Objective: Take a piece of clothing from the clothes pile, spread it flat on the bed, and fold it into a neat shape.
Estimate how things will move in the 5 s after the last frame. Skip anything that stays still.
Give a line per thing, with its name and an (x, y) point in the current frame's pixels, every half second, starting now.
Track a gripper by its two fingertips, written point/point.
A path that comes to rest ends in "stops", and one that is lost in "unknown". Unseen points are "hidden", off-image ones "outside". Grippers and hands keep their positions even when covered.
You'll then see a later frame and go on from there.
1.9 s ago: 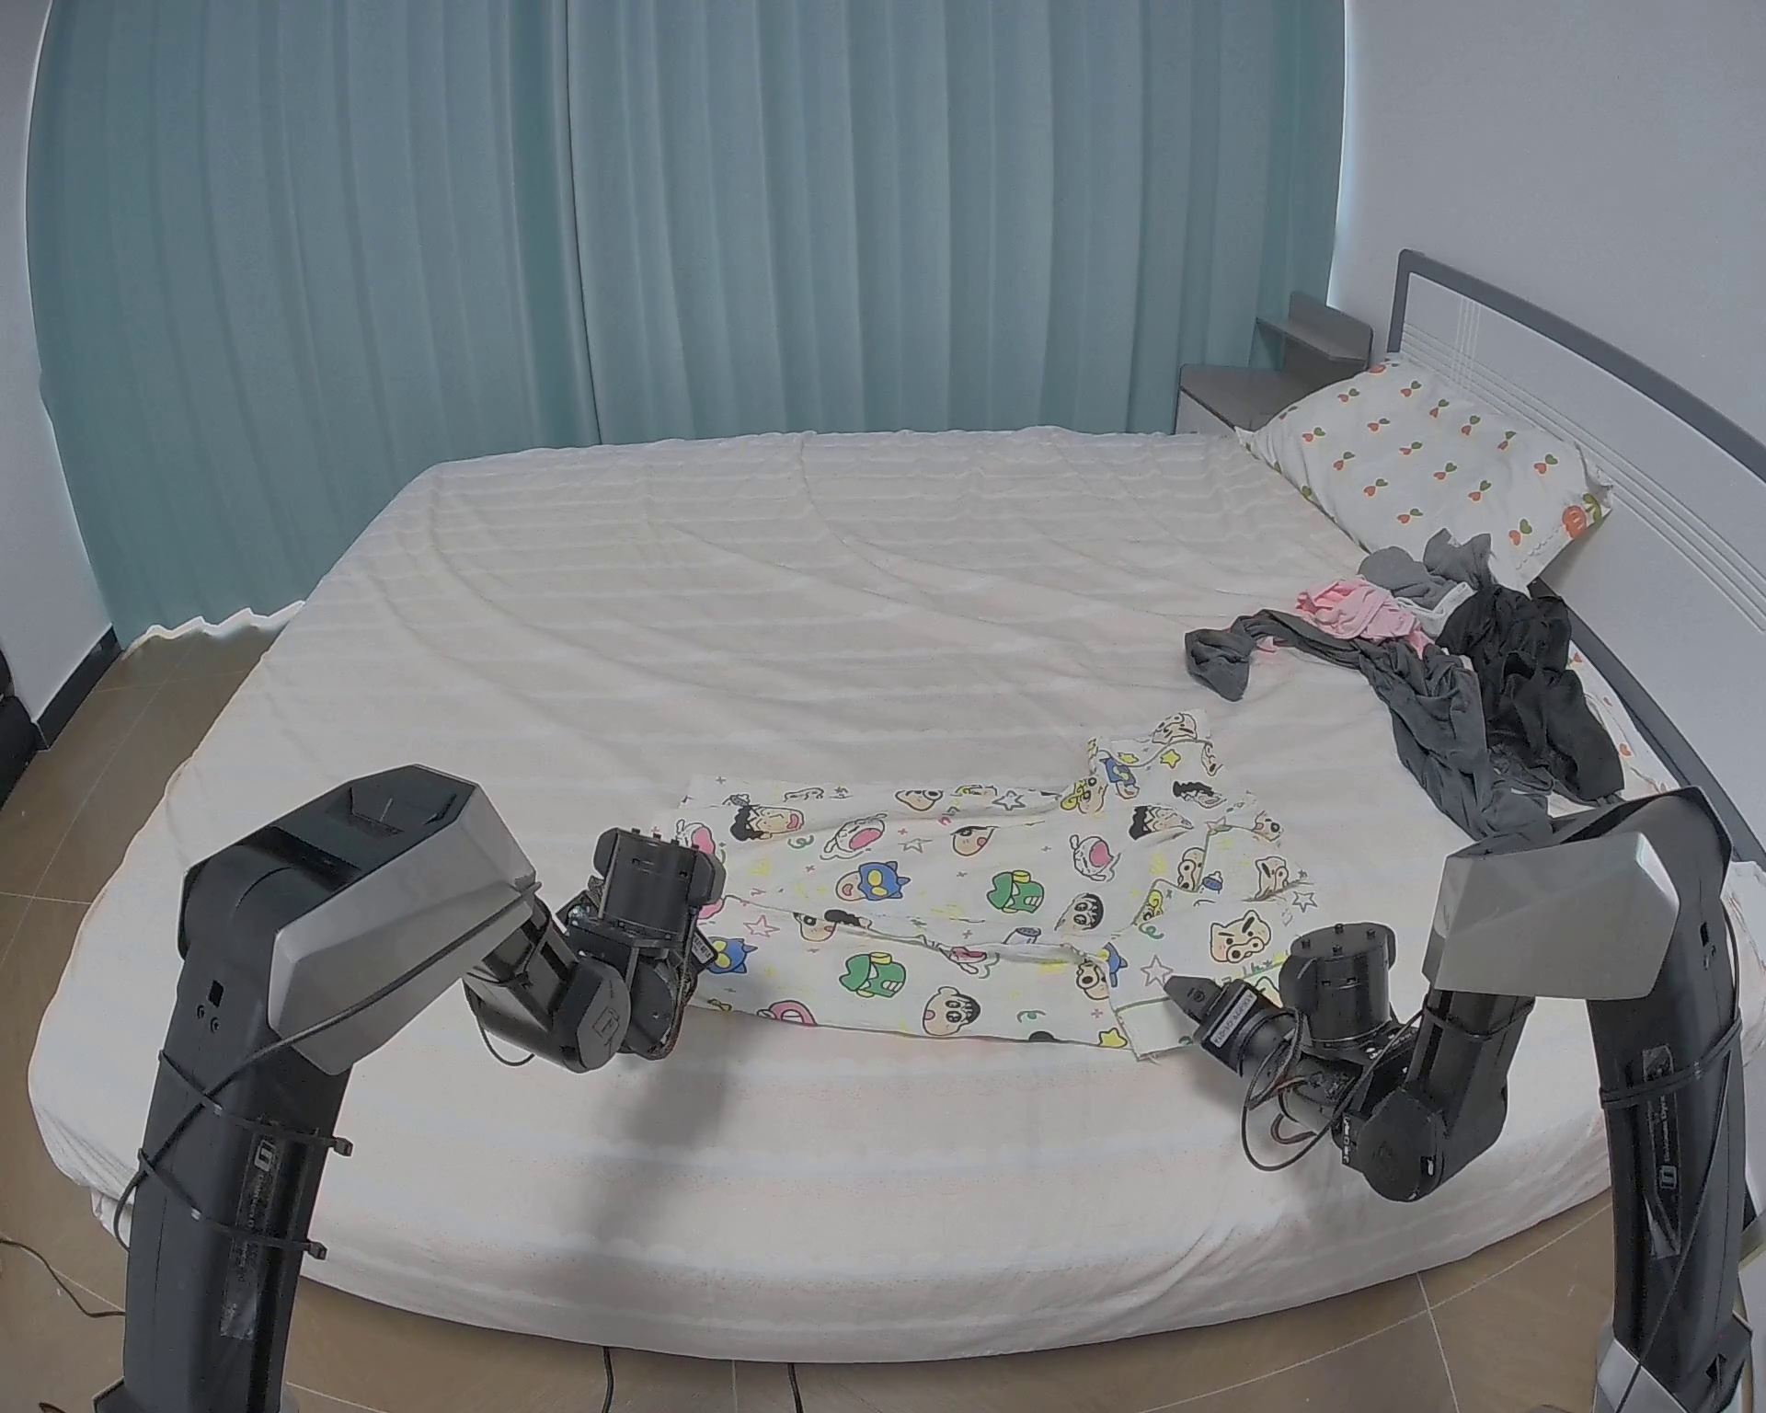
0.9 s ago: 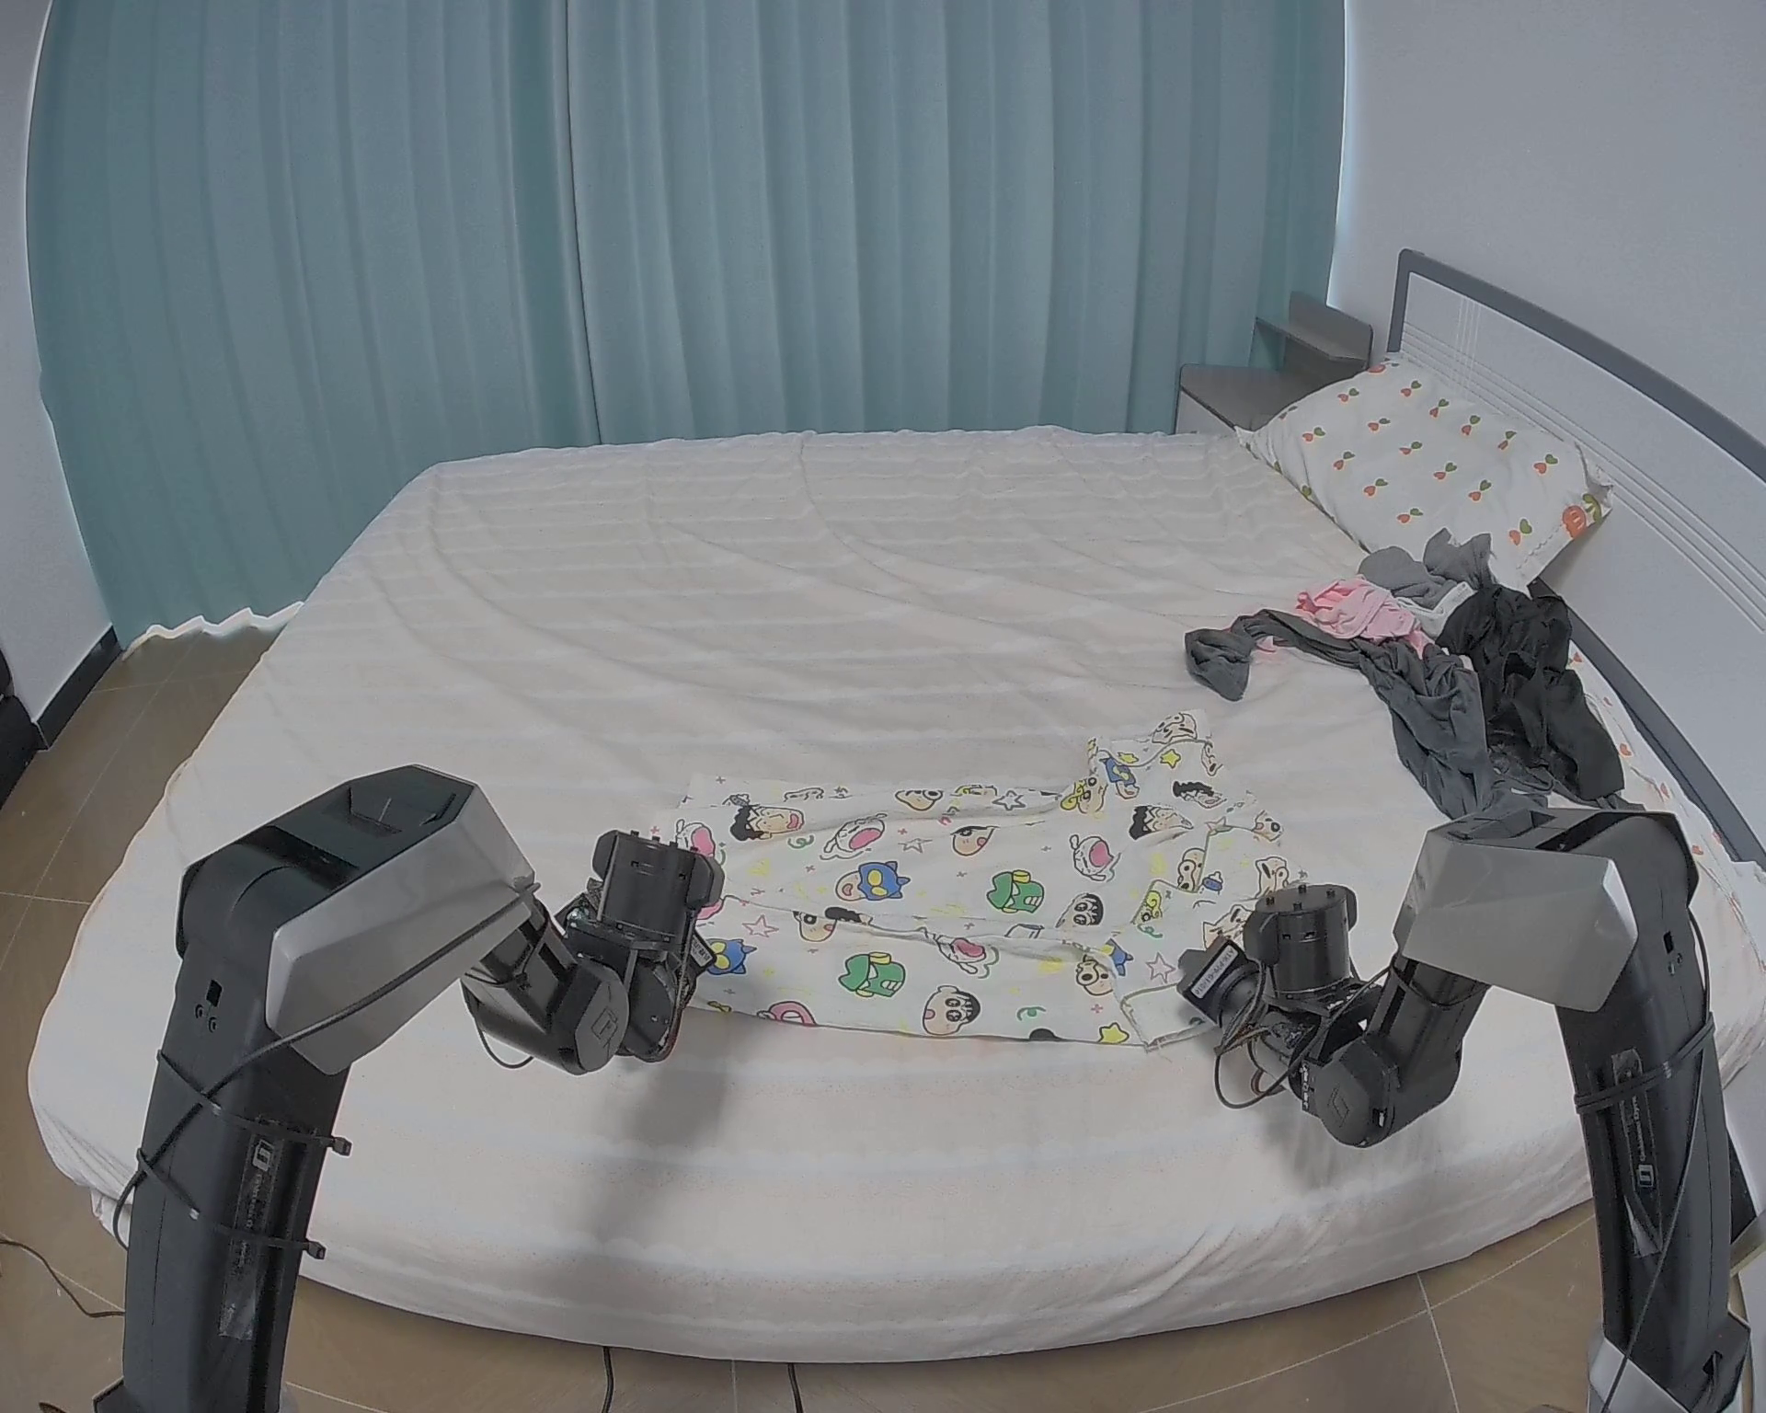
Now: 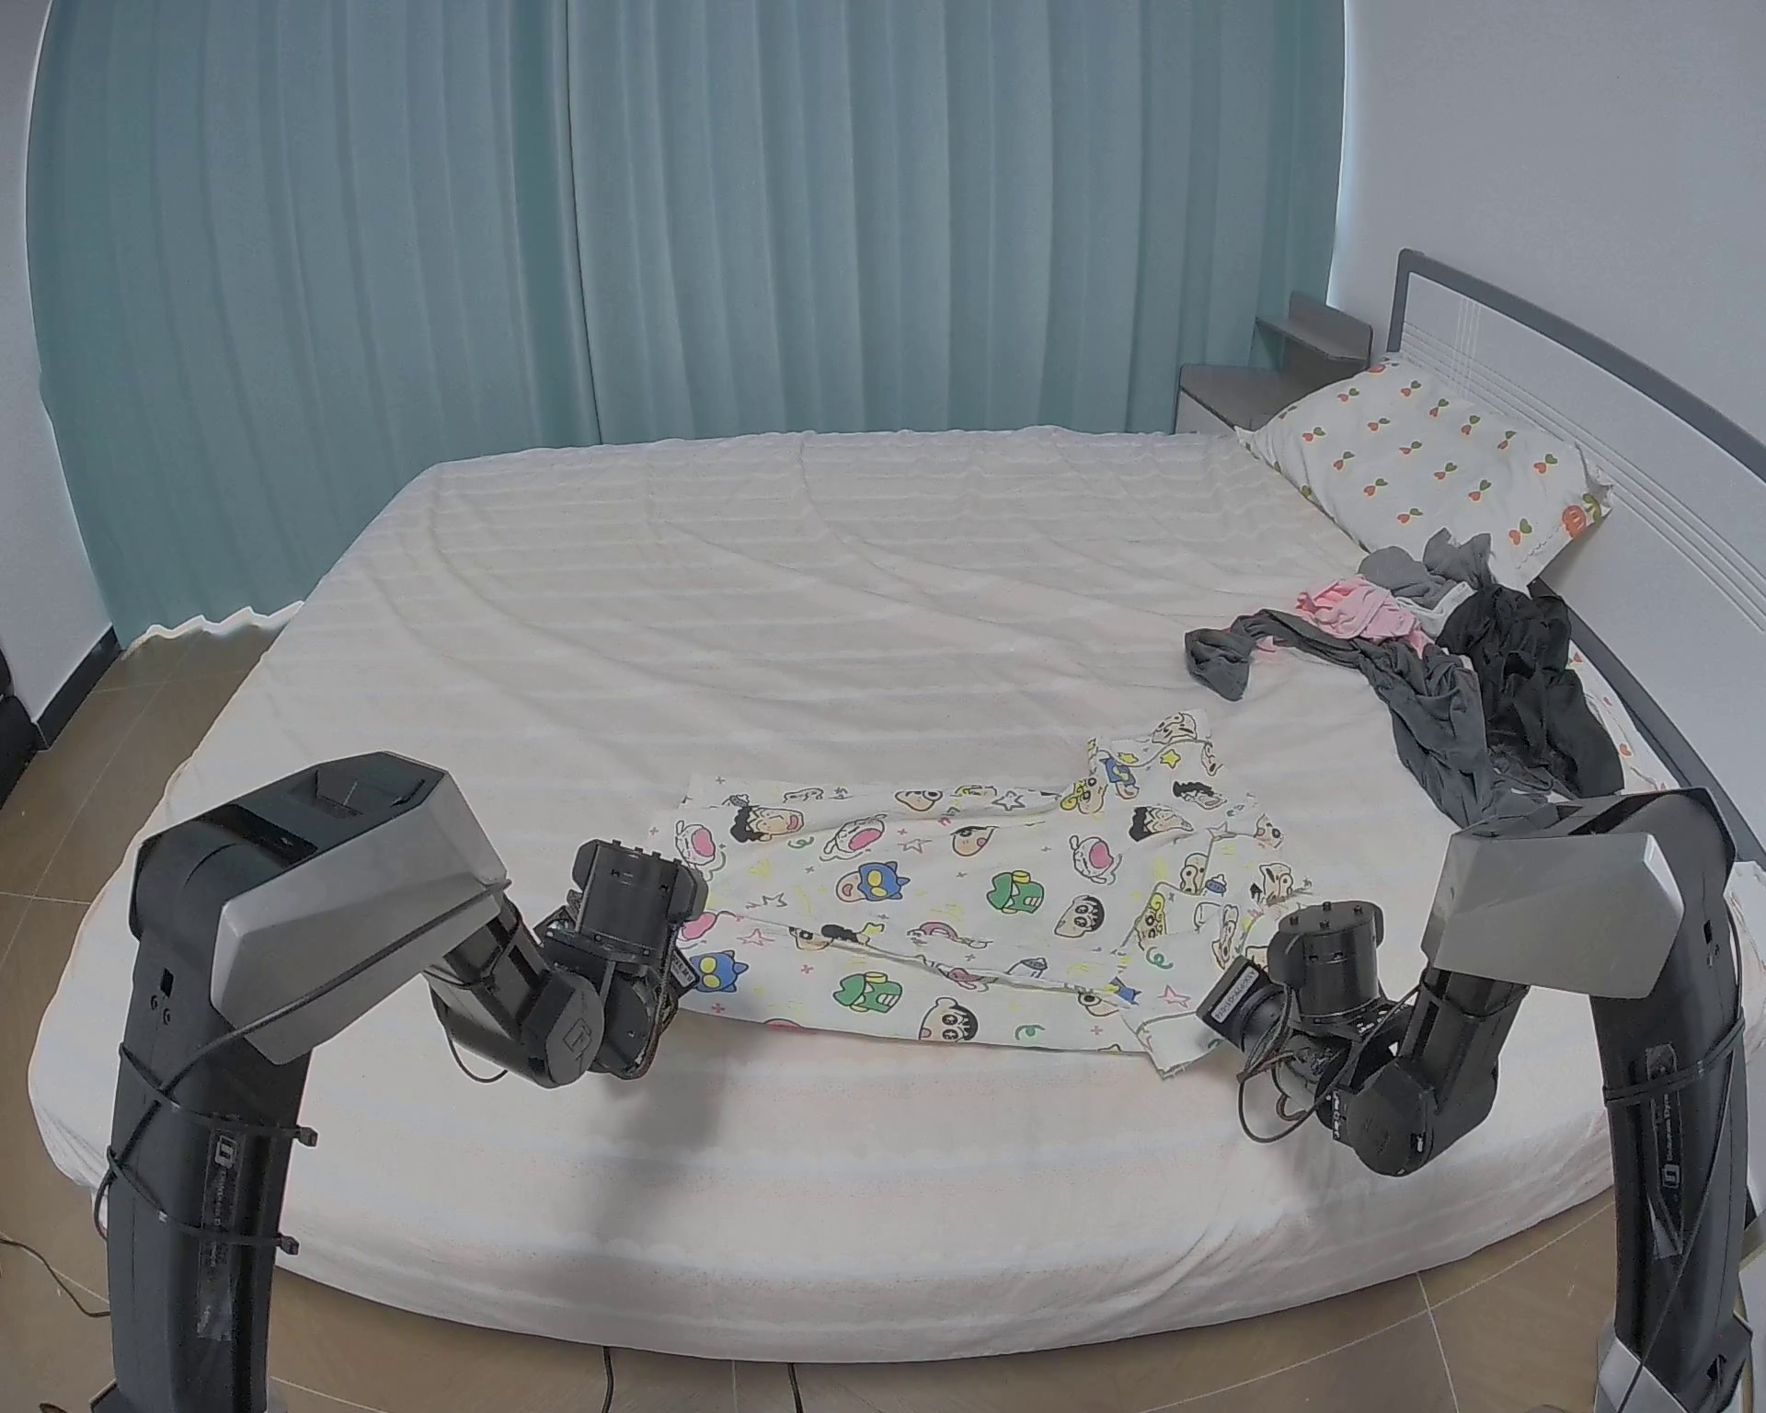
white cartoon-print shirt: (991, 905) (985, 911) (977, 938) (971, 966) (960, 988) (957, 1000) stops
robot's left gripper: (617, 986)/(623, 982) (594, 1006)/(600, 1001) (594, 1038)/(601, 1033) (583, 1104)/(590, 1100) (573, 1132)/(580, 1128) (558, 1159)/(611, 1131) (540, 1144)/(631, 1064) (526, 1108)/(587, 1014) (523, 1128)/(589, 1044) (528, 1145)/(596, 1065) (528, 1152)/(596, 1071)
robot's right gripper: (1230, 993)/(1235, 996) (1251, 1013)/(1255, 1017) (1266, 1052)/(1270, 1055) (1269, 1092)/(1273, 1095) (1266, 1098)/(1271, 1101) (1232, 1077)/(1306, 1115) (1272, 1028)/(1365, 1070) (1325, 981)/(1412, 1025) (1246, 975)/(1337, 1012) (1074, 1044)/(1165, 1090) (991, 1105)/(1089, 1145)

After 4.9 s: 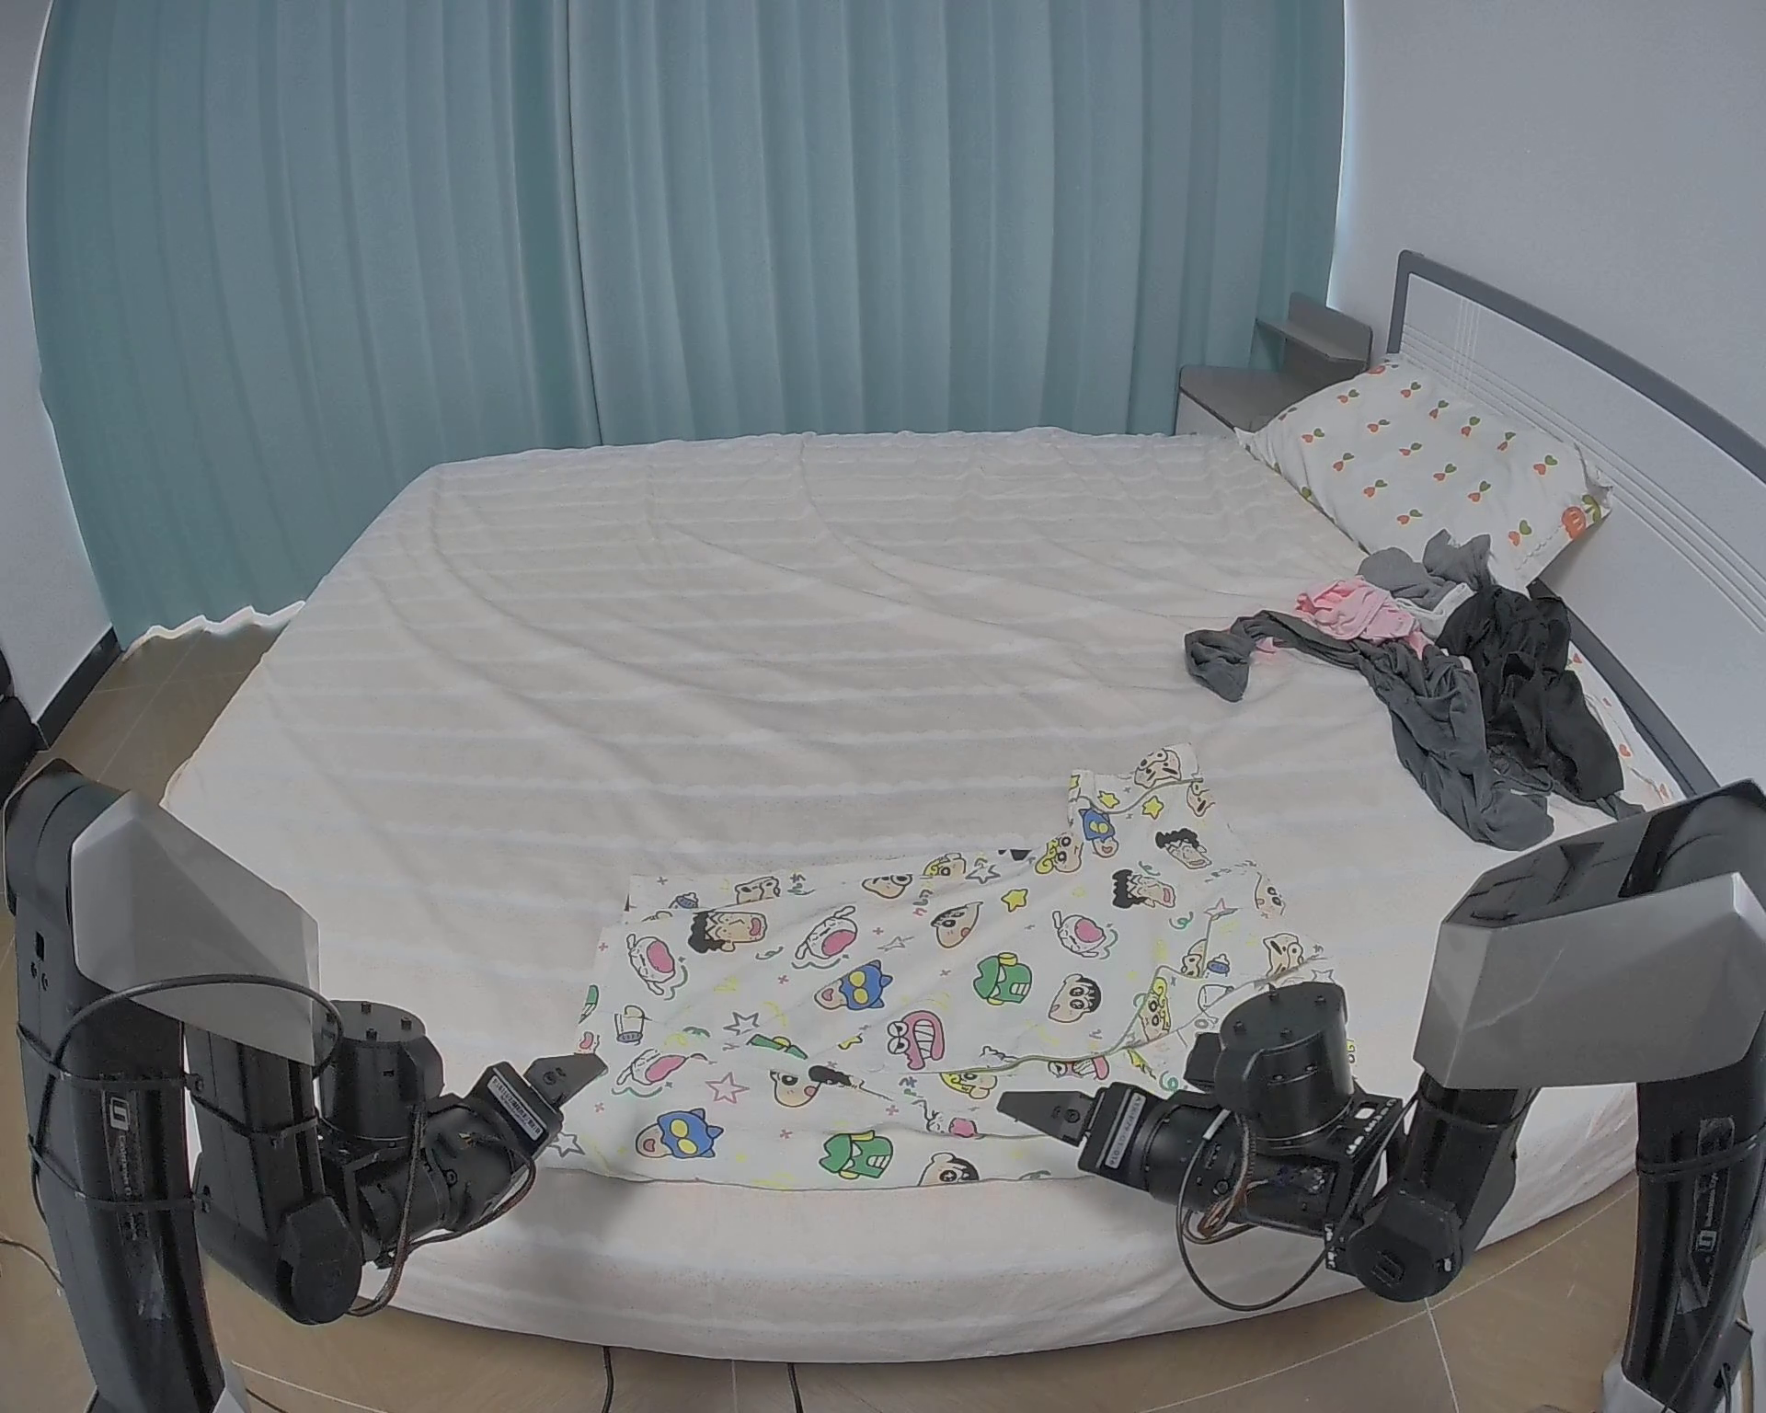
robot's right gripper: (1001, 1102)/(1097, 1142) (979, 1089)/(1084, 1121) (982, 1103)/(1092, 1131) (984, 1119)/(1096, 1145) (980, 1065)/(1092, 1096) (975, 990)/(1085, 1027) (980, 1011)/(1092, 1045) (1010, 1052)/(1128, 1074) (1185, 989)/(1282, 1032) (1233, 1005)/(1322, 1043) (1273, 1045)/(1281, 1048)

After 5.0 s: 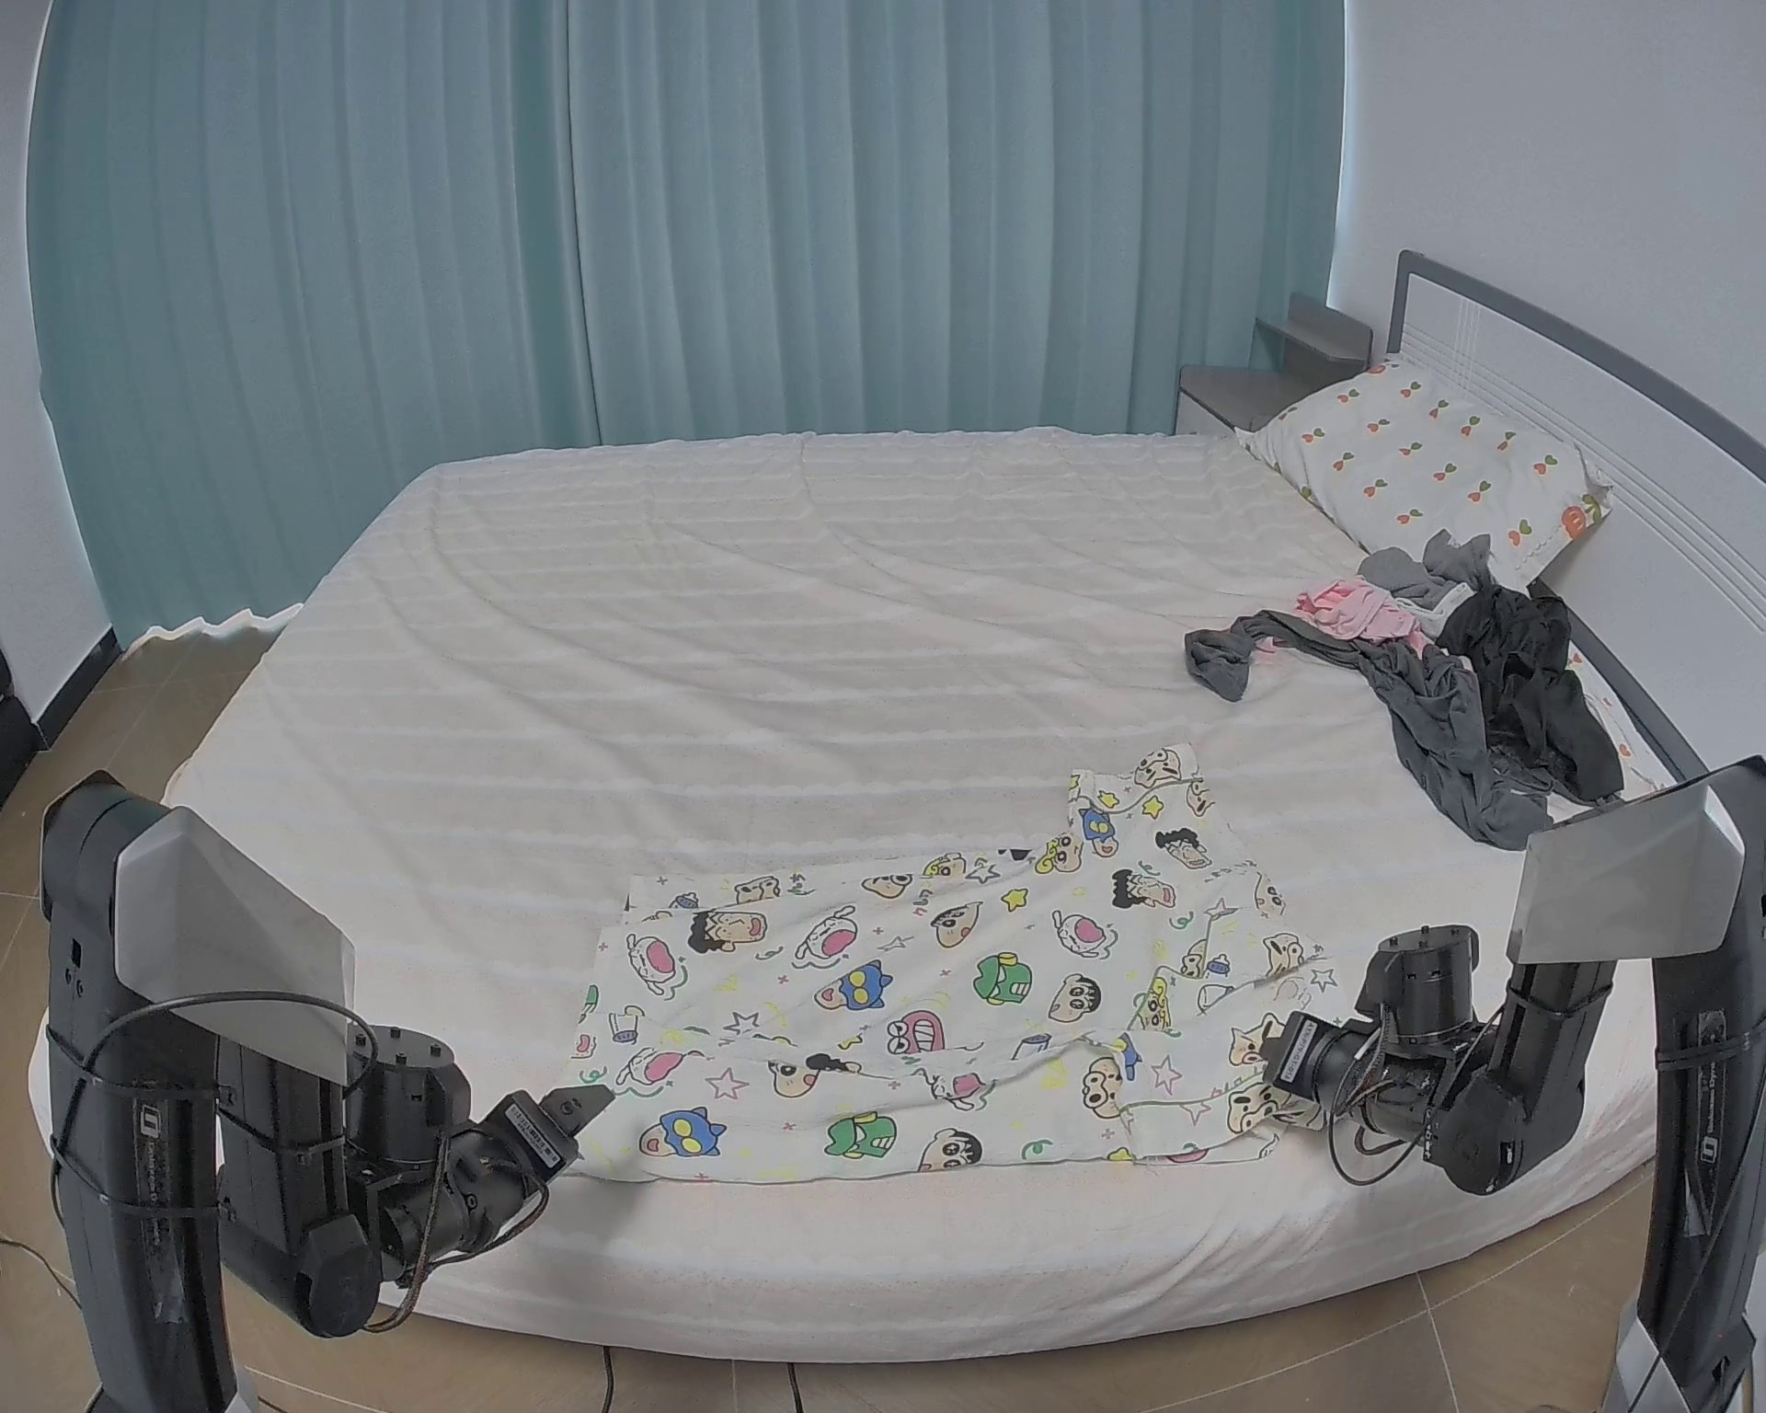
robot's left gripper: (527, 1171)/(604, 1098) (527, 1172)/(605, 1100) (530, 1136)/(607, 1063) (543, 1088)/(644, 1078) (558, 1032)/(652, 1030) (579, 1055)/(670, 1053) (624, 1055)/(629, 1055) (616, 1056)/(620, 1056) (602, 1072)/(606, 1072) (574, 1095)/(578, 1095) (583, 1080)/(588, 1080)
robot's right gripper: (1273, 1045)/(1281, 1048) (1294, 1007)/(1297, 1009) (1262, 975)/(1352, 1014) (1263, 946)/(1356, 986) (1237, 973)/(1333, 1006) (1225, 986)/(1322, 1018) (1227, 966)/(1323, 998) (1175, 1018)/(1274, 1041) (1168, 1035)/(1263, 1061) (1164, 1045)/(1258, 1070) (1173, 1034)/(1268, 1061)

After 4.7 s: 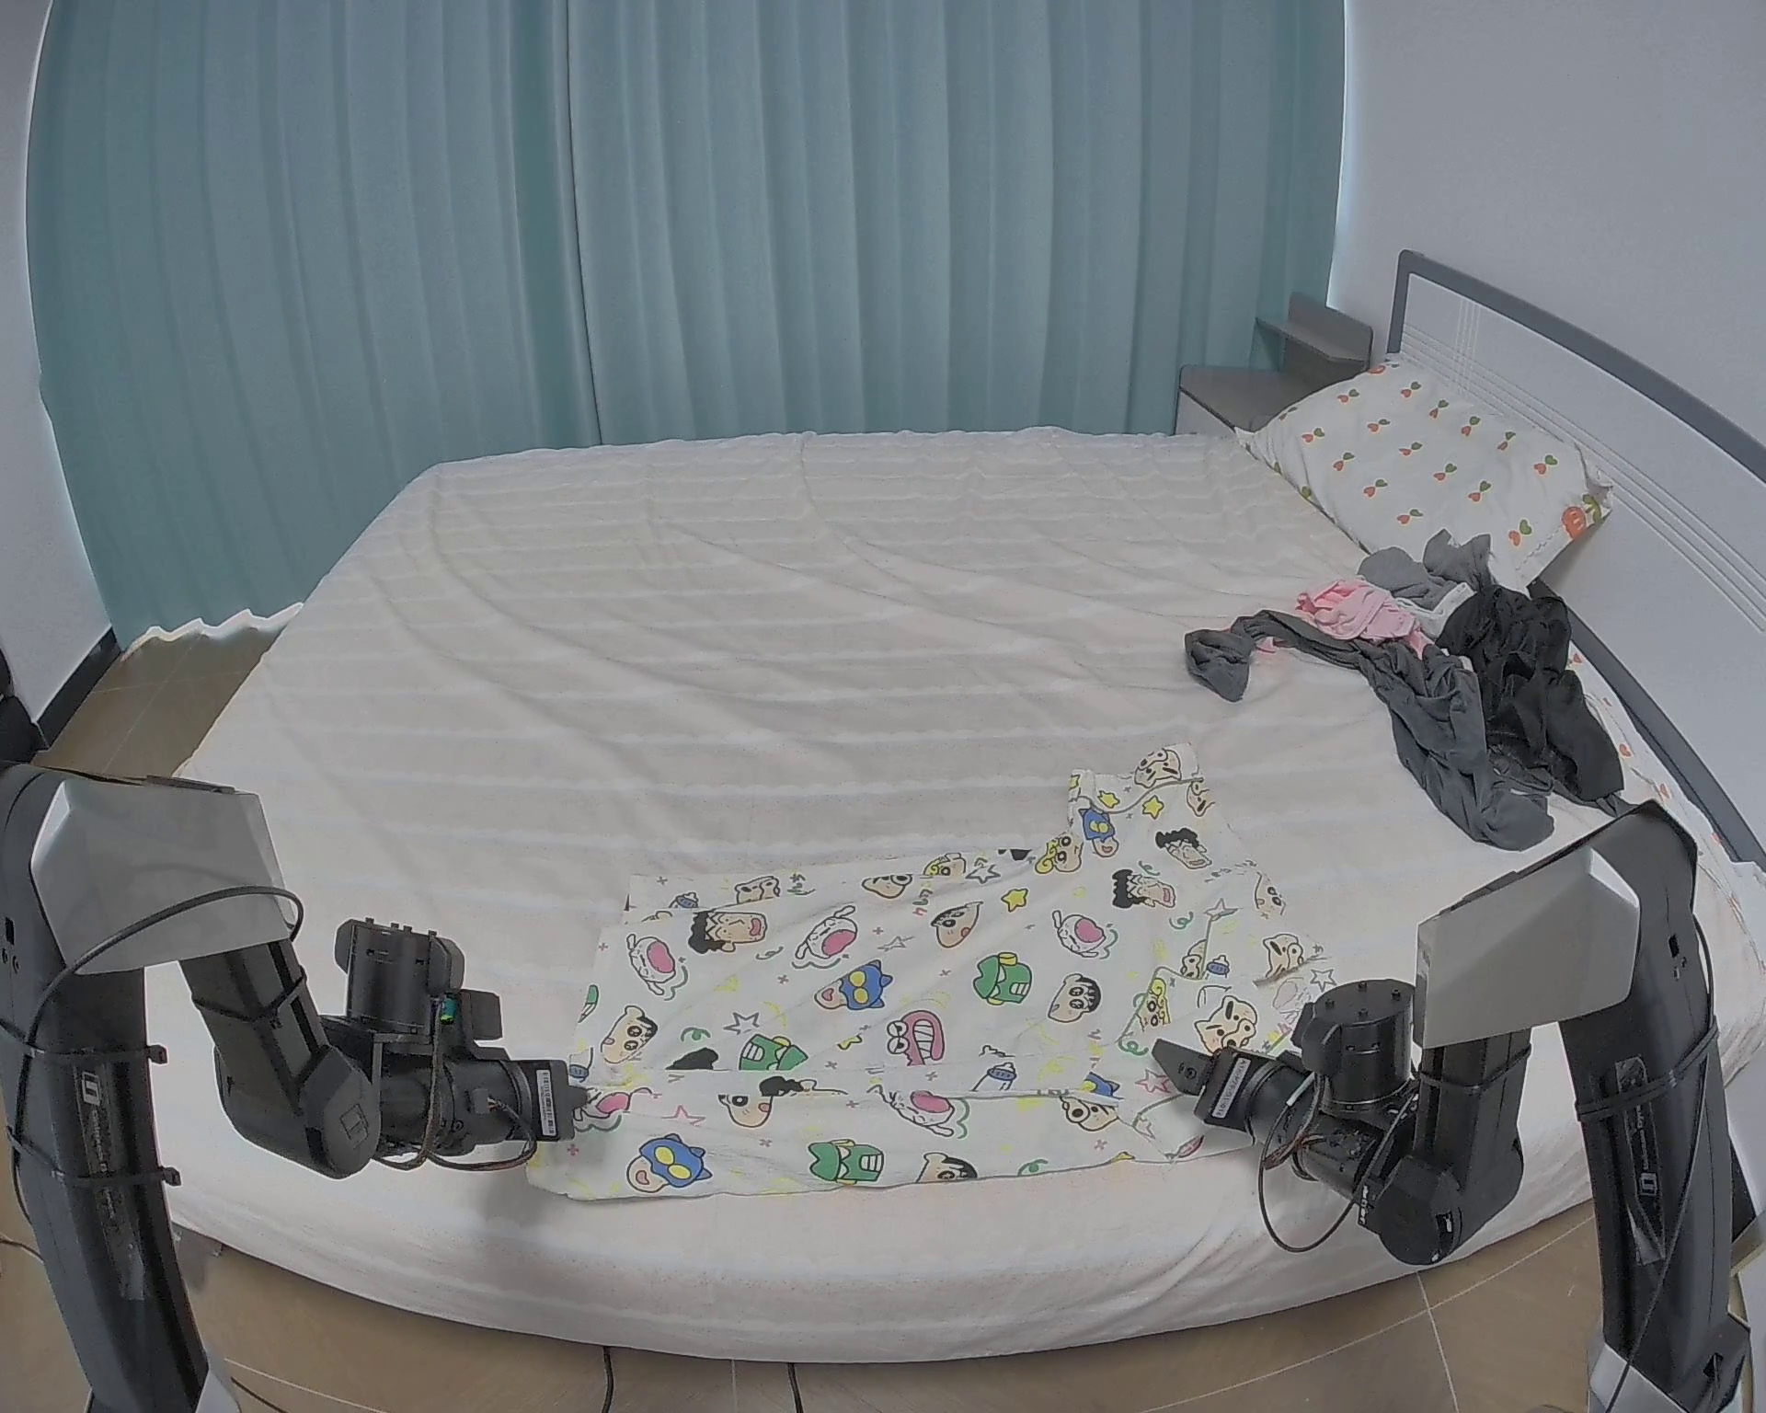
robot's left gripper: (574, 1095)/(579, 1095) (564, 1074)/(608, 1070) (534, 1052)/(635, 1029) (556, 1030)/(665, 1037) (576, 1041)/(650, 977) (564, 1085)/(621, 1009) (566, 1100)/(624, 1024) (568, 1103)/(627, 1028) stops
robot's right gripper: (1163, 1043)/(1258, 1068) (1173, 1032)/(1268, 1060) (1173, 1025)/(1268, 1053) (1176, 1004)/(1271, 1035) (1130, 990)/(1221, 1029) (997, 1029)/(1096, 1072) (968, 1056)/(1071, 1092) (971, 996)/(1072, 1033) (966, 985)/(1069, 1020) (983, 1015)/(1090, 1047) (1170, 1029)/(1276, 1048)

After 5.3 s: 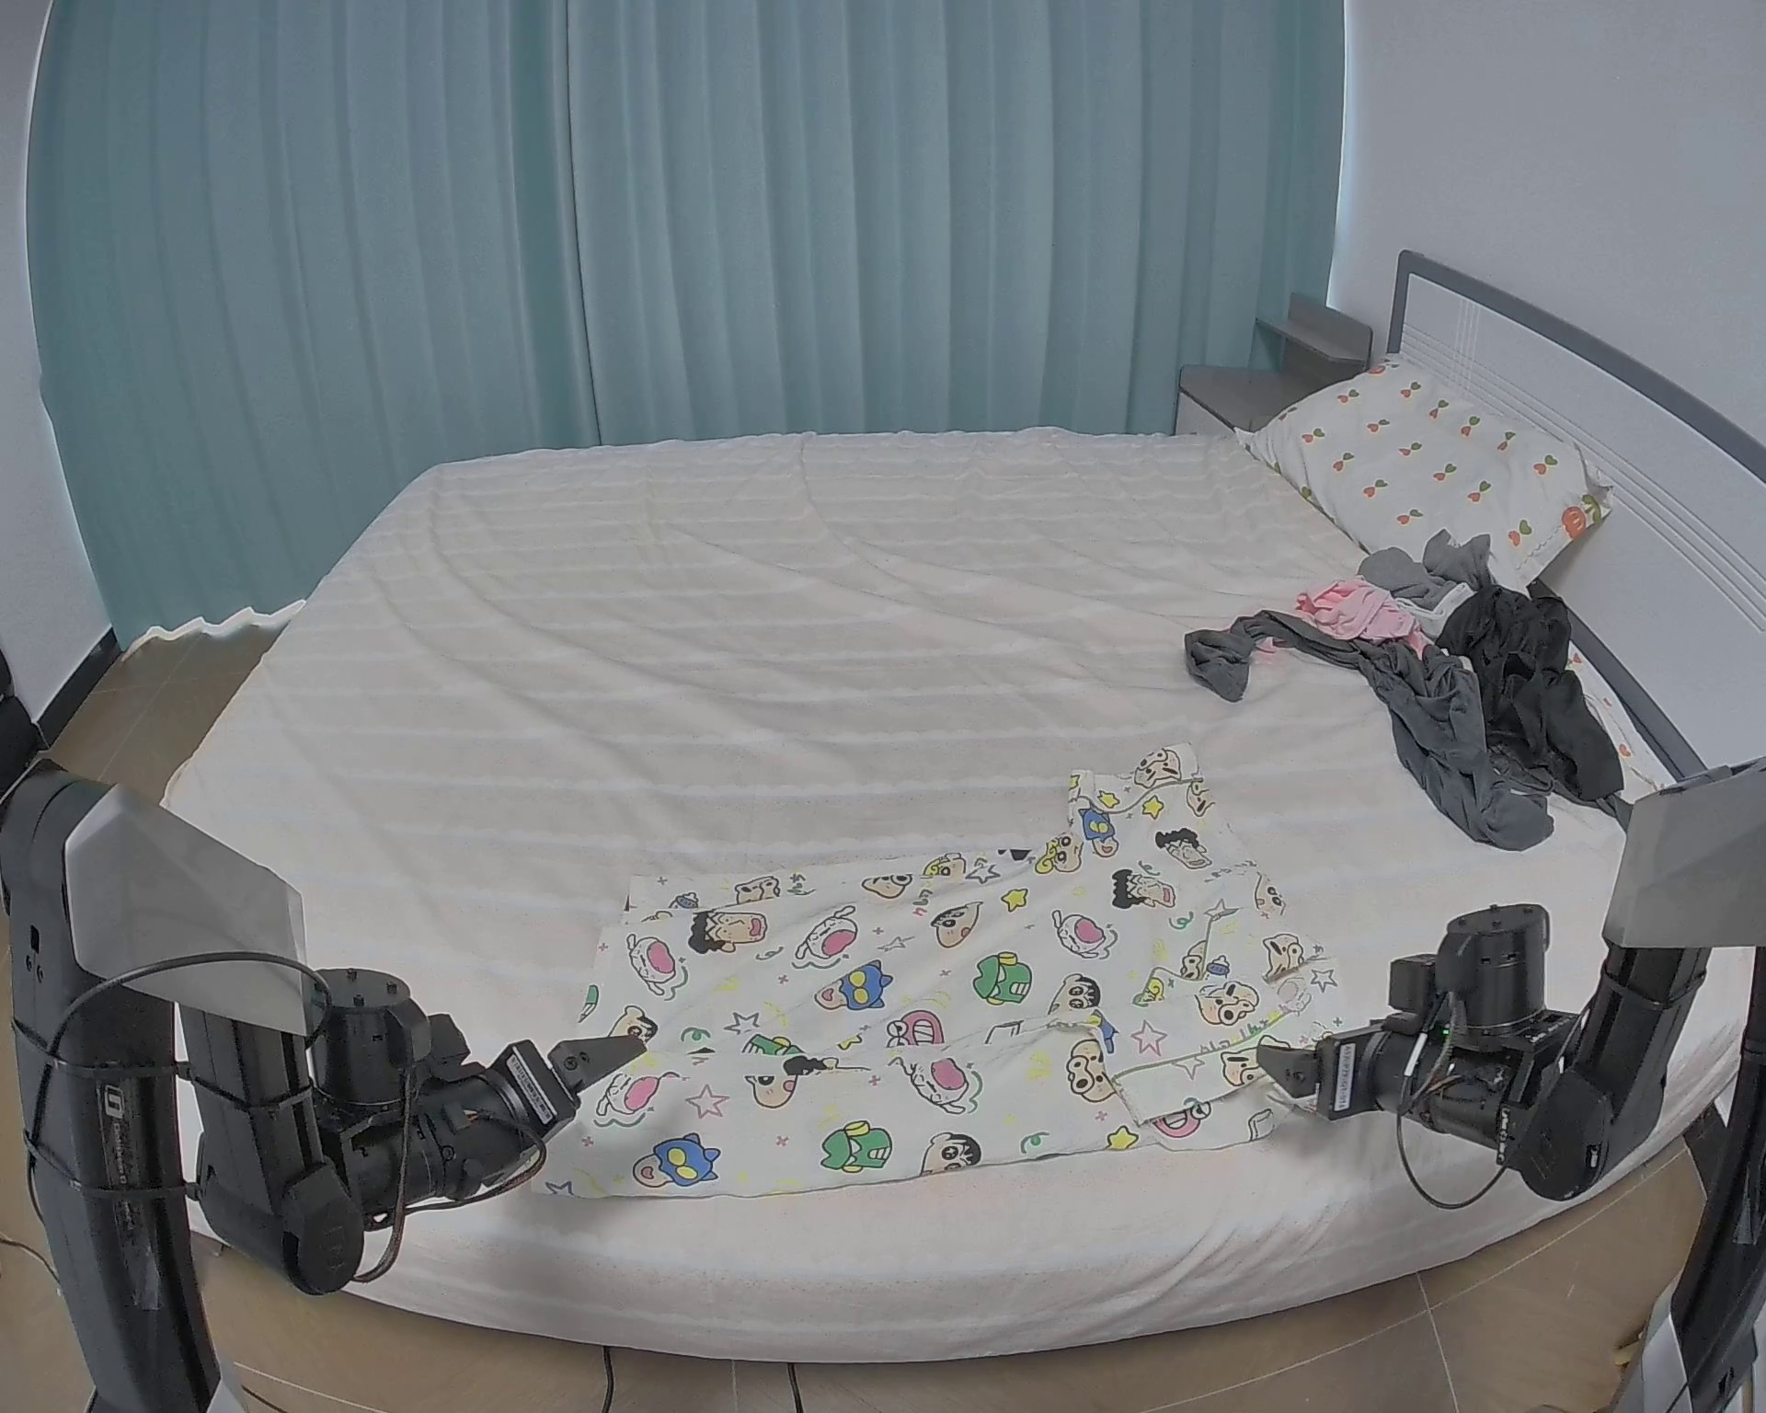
robot's right gripper: (1283, 1047)/(1390, 1024) (1310, 1113)/(1404, 1066) (1287, 1115)/(1379, 1069) (1323, 1081)/(1330, 1078) (1342, 1082)/(1346, 1079) (1348, 1093)/(1355, 1089) (1339, 1068)/(1430, 1018) (1233, 994)/(1318, 992) (1164, 982)/(1245, 1013) (1172, 1011)/(1254, 1044) (1180, 967)/(1261, 1006)

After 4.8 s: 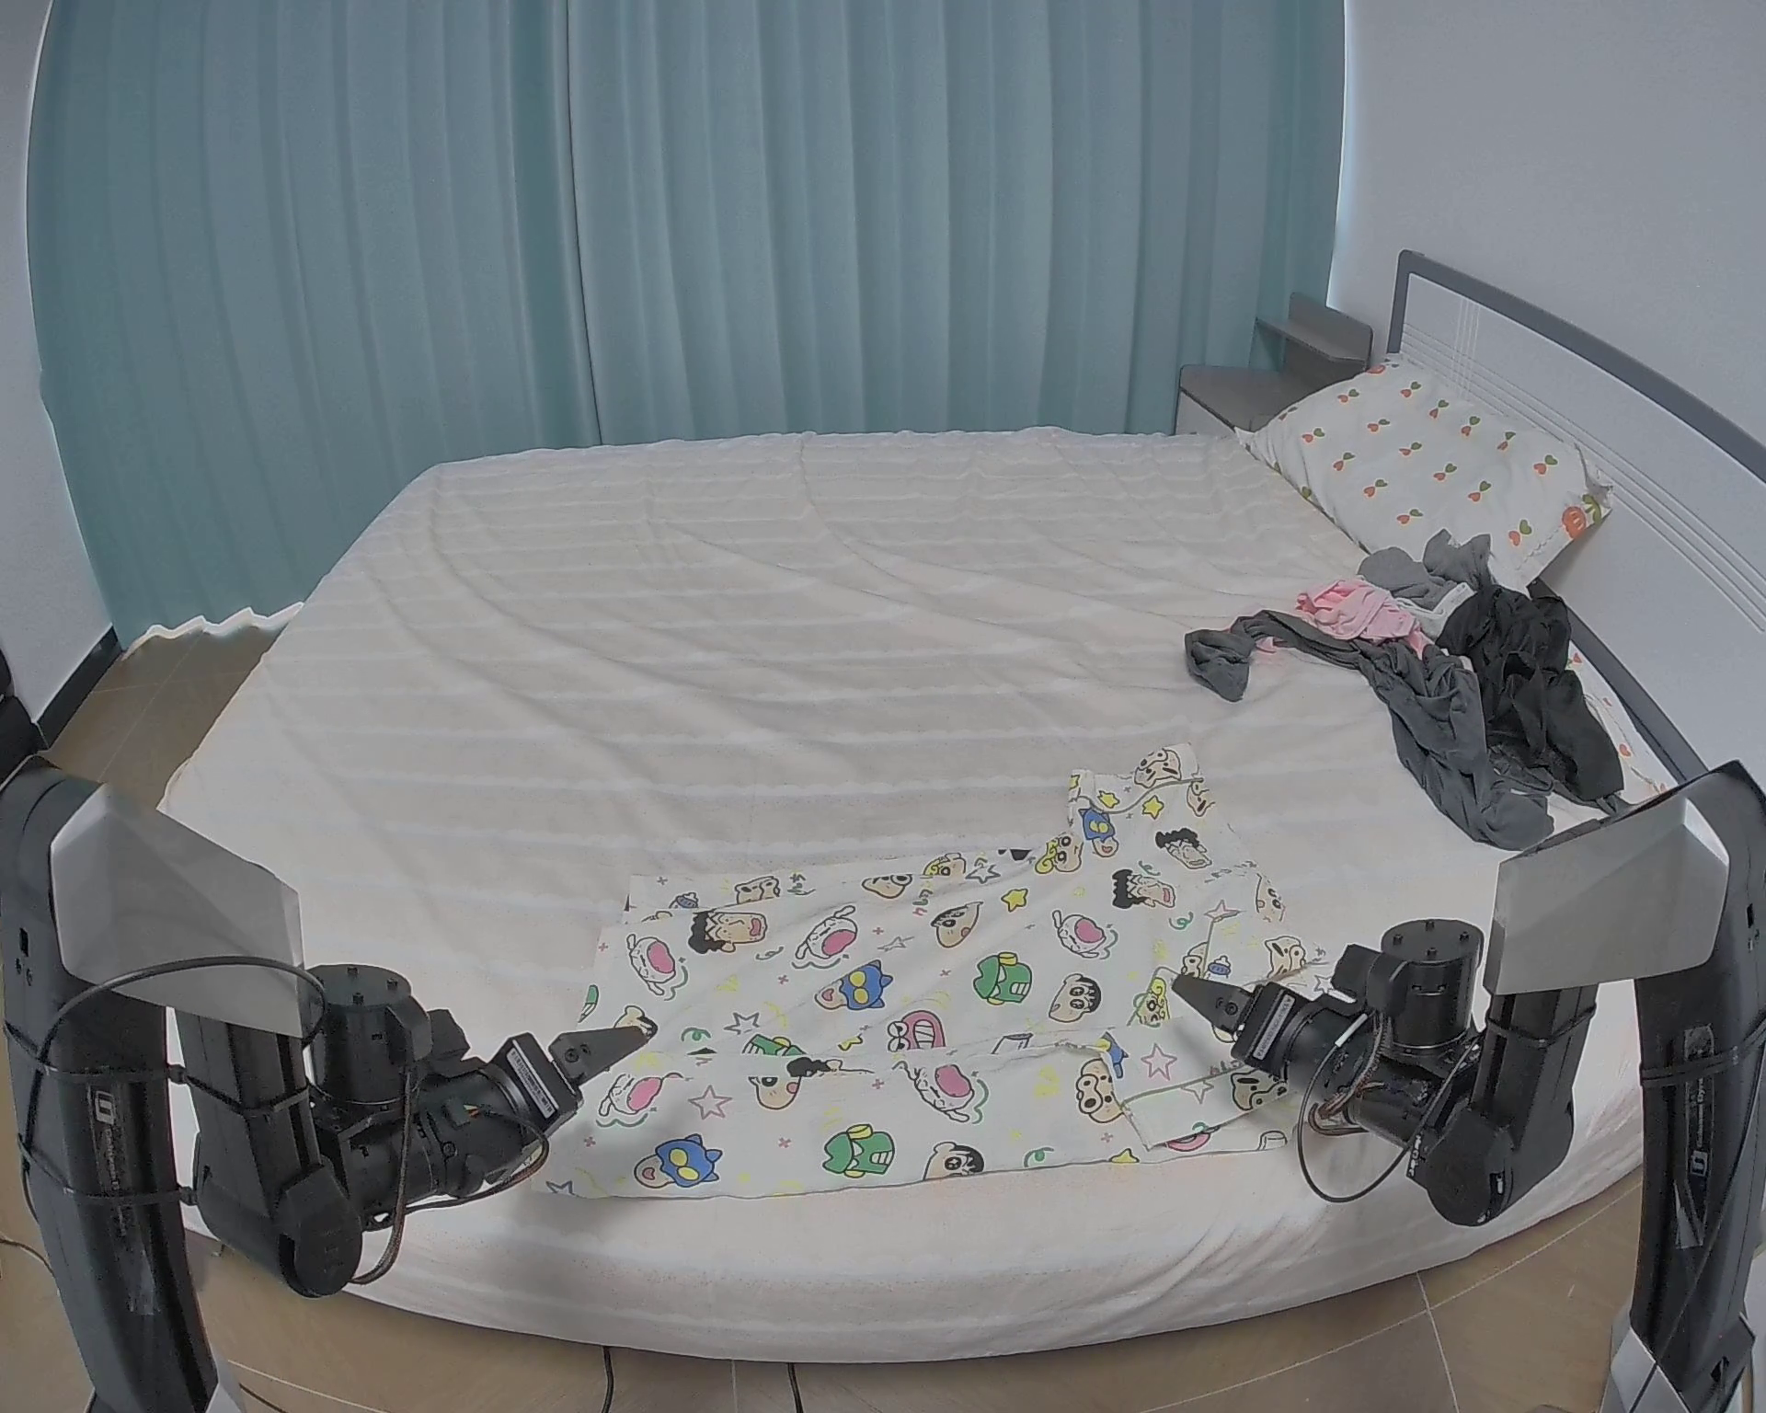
white cartoon-print shirt: (958, 1005) (960, 1043) (962, 1081) (963, 1111) (965, 1128) (966, 1145) stops
robot's left gripper: (571, 1106)/(638, 1035) (574, 1104)/(642, 1034) (577, 1079)/(646, 1011) (572, 984)/(654, 939) (576, 997)/(659, 952) (591, 989)/(679, 951) (594, 1033)/(688, 1012) (594, 1042)/(690, 1033) (617, 1056)/(672, 1051) (630, 1021)/(635, 1020) (620, 980)/(625, 980)

